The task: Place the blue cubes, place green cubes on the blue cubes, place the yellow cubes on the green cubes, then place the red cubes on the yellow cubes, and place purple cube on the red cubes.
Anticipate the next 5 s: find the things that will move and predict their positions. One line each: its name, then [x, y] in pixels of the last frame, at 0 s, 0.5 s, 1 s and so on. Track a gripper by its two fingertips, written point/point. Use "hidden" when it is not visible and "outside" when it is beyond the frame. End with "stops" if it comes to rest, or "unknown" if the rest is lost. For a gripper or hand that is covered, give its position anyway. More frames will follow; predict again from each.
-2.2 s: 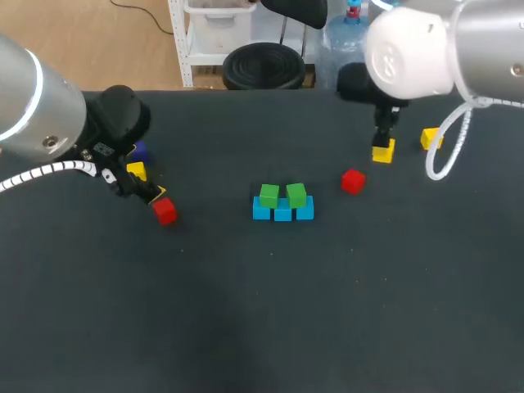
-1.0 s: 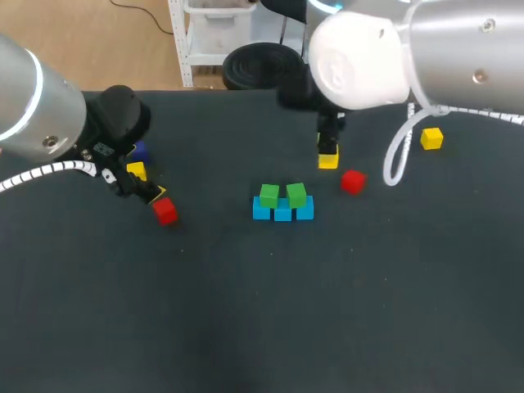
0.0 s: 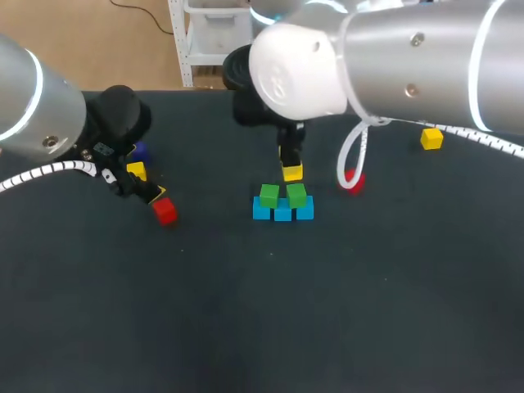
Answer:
yellow cube: [292, 169] [289, 173] [279, 177] [281, 180] [283, 185] stops
robot's right gripper: [290, 173]/[287, 161] [286, 177]/[284, 166] [275, 182]/[274, 170] [279, 184]/[278, 172] [282, 190]/[281, 179] stops

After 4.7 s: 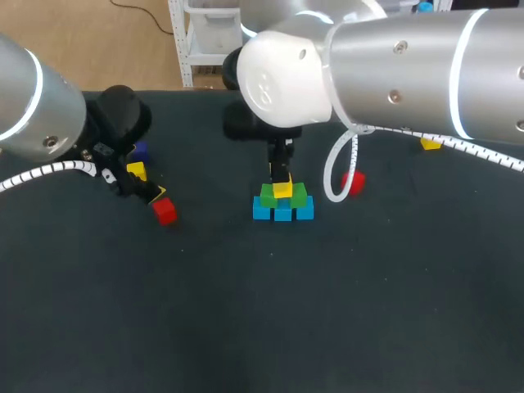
robot's right gripper: [280, 190]/[278, 179] [280, 196]/[276, 174] [282, 195]/[278, 162] [311, 179]/[313, 146] [332, 174]/[331, 139] [328, 165]/[325, 133] [324, 166]/[320, 136] [348, 166]/[353, 136] [370, 164]/[381, 134] [387, 150]/[405, 123] [406, 144]/[431, 125]

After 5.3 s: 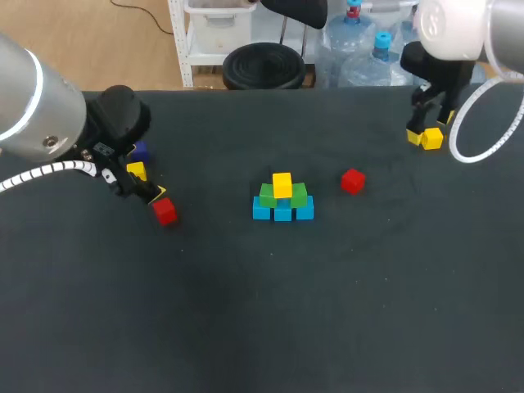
yellow cube: [431, 138] [431, 138] [431, 138] [431, 138] [428, 142] [415, 139] [389, 134] [365, 134] [347, 144] [329, 154] [319, 161]
robot's right gripper: [417, 143]/[442, 124] [420, 145]/[449, 131] [415, 143]/[448, 130] [414, 144]/[445, 133] [421, 141]/[433, 137] [412, 138]/[422, 133] [382, 132]/[386, 124] [362, 136]/[364, 127] [341, 150]/[341, 141] [326, 156]/[325, 146] [315, 161]/[313, 151]

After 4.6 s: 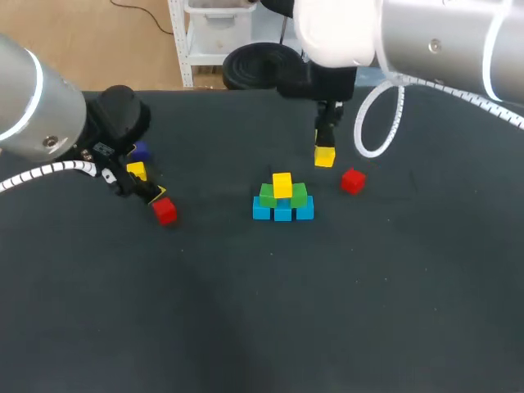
yellow cube: [325, 156] [318, 162] [310, 169] [307, 174] [306, 178] [304, 181] stops
robot's right gripper: [323, 156]/[322, 146] [312, 162]/[311, 152] [303, 172]/[301, 161] [307, 175]/[304, 165] [306, 179]/[304, 170] [302, 182]/[300, 172] [301, 185]/[298, 175] [301, 185]/[299, 175] [301, 185]/[298, 176] [302, 187]/[298, 174] [304, 192]/[297, 164]

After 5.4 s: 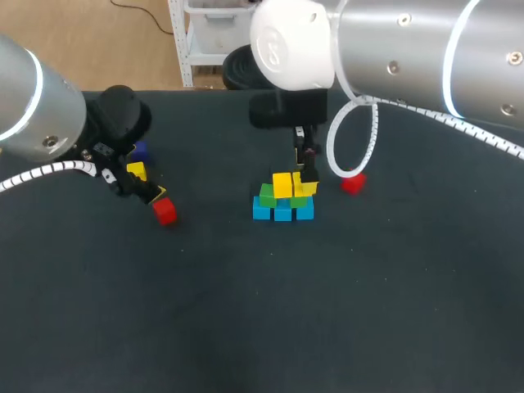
robot's right gripper: [310, 192]/[304, 164] [309, 186]/[306, 173] [309, 185]/[306, 174] [307, 185]/[304, 174] [306, 186]/[303, 176] [307, 191]/[302, 171] [320, 178]/[316, 151] [354, 162]/[357, 131] [374, 170]/[376, 135] [382, 170]/[389, 134] [396, 170]/[406, 133]

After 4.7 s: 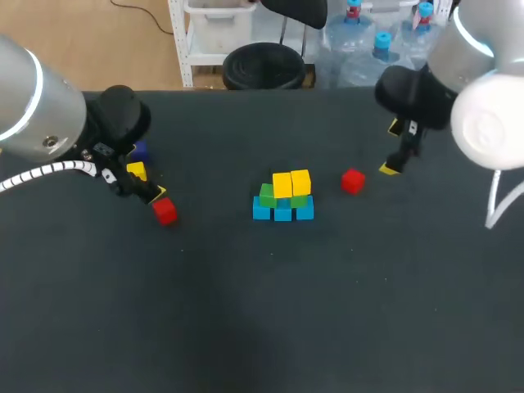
robot's left gripper: [130, 151]/[156, 192] [130, 151]/[156, 192] [130, 151]/[156, 192] [130, 151]/[156, 192] [126, 149]/[134, 198] [138, 144]/[141, 186] [141, 154]/[143, 187] [139, 158]/[140, 189] [132, 156]/[137, 187] [132, 163]/[136, 185] [140, 168]/[141, 179]
robot's right gripper: [387, 170]/[395, 134] [400, 170]/[412, 132] stops

